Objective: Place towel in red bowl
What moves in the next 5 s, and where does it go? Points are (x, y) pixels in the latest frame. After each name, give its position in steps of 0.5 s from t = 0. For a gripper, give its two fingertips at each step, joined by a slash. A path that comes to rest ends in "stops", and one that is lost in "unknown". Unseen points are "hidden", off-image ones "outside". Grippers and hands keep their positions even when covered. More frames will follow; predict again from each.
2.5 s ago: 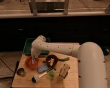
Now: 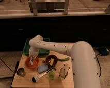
robot's right gripper: (32, 59)/(31, 59) (32, 60)/(31, 59) (33, 61)/(29, 59) (36, 61)/(25, 58) stops

